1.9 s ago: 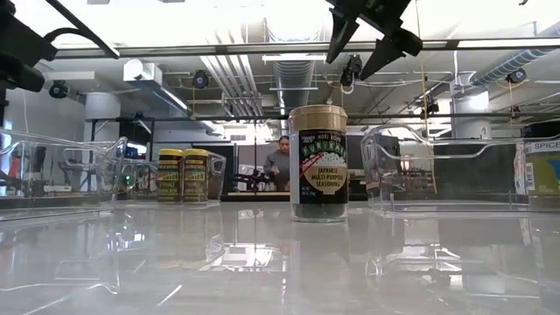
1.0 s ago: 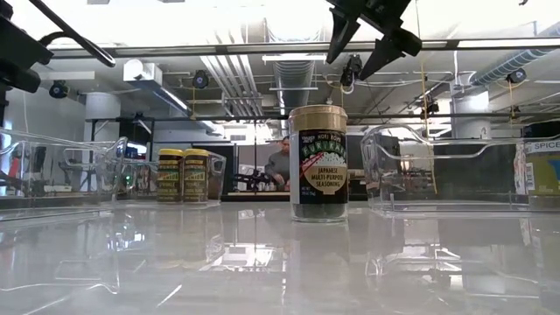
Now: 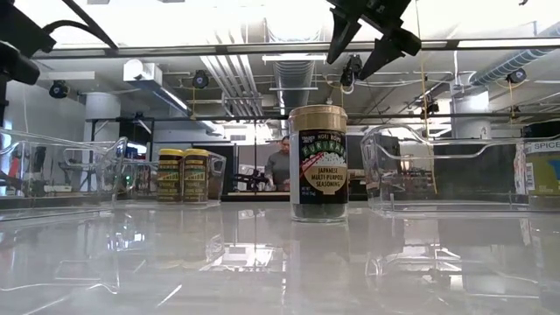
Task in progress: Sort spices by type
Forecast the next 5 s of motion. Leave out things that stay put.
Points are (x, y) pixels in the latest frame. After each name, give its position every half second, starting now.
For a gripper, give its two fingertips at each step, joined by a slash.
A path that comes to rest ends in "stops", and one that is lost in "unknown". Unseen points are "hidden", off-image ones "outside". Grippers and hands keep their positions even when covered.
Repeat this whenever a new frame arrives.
robot's right gripper: (330, 64)/(358, 79) (331, 65)/(359, 79) (331, 64)/(359, 79) (331, 64)/(359, 79) (332, 65)/(358, 79) (333, 65)/(357, 78) (336, 48)/(349, 66) (345, 17)/(352, 45) (343, 17)/(349, 44) (347, 25)/(352, 50) (347, 25)/(352, 51)

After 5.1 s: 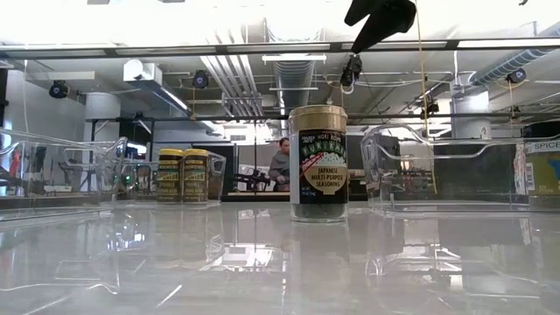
oregano jar with black lid and blue tape: hidden hidden hidden hidden hidden hidden (168, 104) (196, 147) (197, 164) (179, 164) (161, 164)
robot's left gripper: outside outside outside outside outside outside (149, 94)/(131, 84) (187, 147)/(173, 145) (194, 140)/(182, 138) (164, 138)/(150, 135) (145, 146)/(131, 144)
robot's right gripper: (347, 25)/(352, 51) (347, 26)/(352, 51) (348, 27)/(353, 52) (350, 32)/(355, 55) (351, 32)/(355, 55) outside/(358, 0) outside outside/(375, 5) outside/(377, 6) outside/(376, 9) outside/(375, 9)

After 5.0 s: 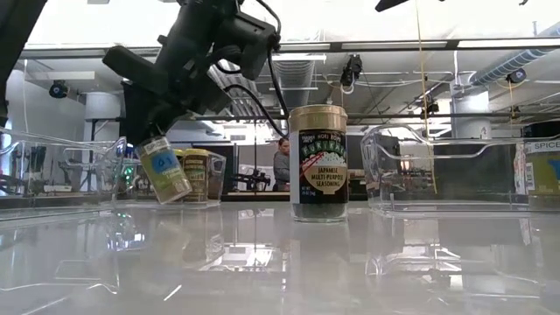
oregano jar with black lid and blue tape: (161, 164) (159, 170) (161, 173) (177, 174) stops
robot's left gripper: (145, 146)/(131, 144) (145, 152)/(129, 151) (146, 153)/(129, 151) (159, 149)/(139, 147) (161, 113)/(143, 105) (151, 75)/(140, 60) (140, 84)/(131, 69) (136, 96)/(129, 81) (147, 92)/(141, 76) (147, 95)/(141, 81) (147, 99)/(142, 88)
robot's right gripper: outside/(375, 9) outside/(375, 9) outside/(375, 8) outside/(374, 7) outside outside/(268, 30) (162, 57)/(199, 78) (163, 113)/(201, 124) (165, 127)/(203, 136) (162, 143)/(200, 151) (166, 146)/(198, 153)

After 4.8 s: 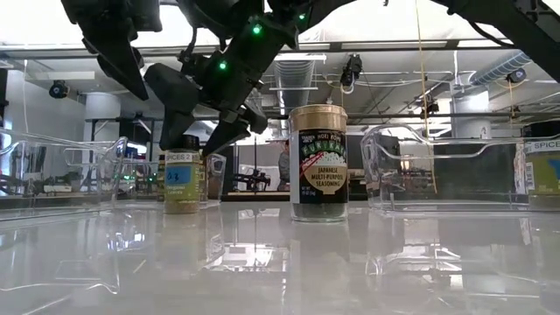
oregano jar with black lid and blue tape: (182, 174) (180, 173) (179, 174) (179, 174) (215, 130) (313, 69) (422, 79) (478, 120) (487, 140) (490, 143) (498, 155)
robot's left gripper: (145, 99)/(140, 86) (153, 95)/(149, 81) (155, 94)/(151, 80) (155, 94)/(151, 80) (155, 93)/(150, 79) (169, 69)/(166, 48) (184, 91)/(182, 74) (242, 55)/(247, 29) (252, 20)/outside (249, 30)/outside (250, 28)/outside
robot's right gripper: (165, 145)/(202, 152) (169, 152)/(193, 158) (165, 145)/(191, 152) (165, 145)/(189, 151) (194, 111)/(209, 116) (285, 29)/(295, 40) (409, 42)/(410, 55) (467, 91)/(464, 99) (480, 112)/(473, 118) (482, 115)/(475, 122) (487, 129)/(482, 135)

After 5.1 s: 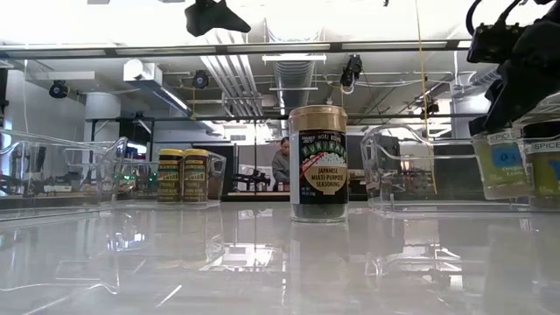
oregano jar with black lid and blue tape: (500, 157) (507, 165) (512, 166) (511, 166) (510, 166) (510, 166) (510, 166) (510, 166) (511, 166) (514, 166) (517, 166)
robot's right gripper: (489, 129)/(483, 136) (497, 136)/(490, 143) (499, 137)/(490, 144) (500, 134)/(491, 143) (471, 100)/(467, 115) (465, 135)/(465, 138) (486, 134)/(481, 136) (499, 133)/(491, 137) (512, 134)/(502, 136) (520, 127)/(505, 134) (524, 124)/(507, 133)

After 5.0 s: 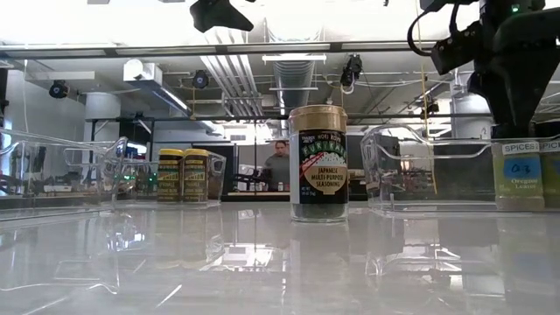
furikake seasoning jar with gold lid: (318, 164) (318, 164) (318, 164) (318, 164) (318, 164) (319, 164) (320, 164) (321, 164) (321, 164) (317, 160) (308, 150)
robot's left gripper: (253, 27)/(255, 1) (250, 25)/outside (227, 45)/(230, 15) (216, 42)/(218, 9) (282, 55)/(287, 18) (312, 90)/(332, 57) (320, 119)/(347, 95) (314, 114)/(334, 94) (318, 124)/(339, 109) (324, 145)/(344, 135) (314, 138)/(327, 130)
robot's right gripper: (524, 124)/(507, 133) (471, 87)/(457, 103) (366, 58)/(353, 80) (332, 83)/(316, 100) (368, 38)/(357, 66) outside/(387, 37) outside/(400, 34) outside/(399, 35) outside/(402, 38) outside/(402, 38) outside/(399, 39)

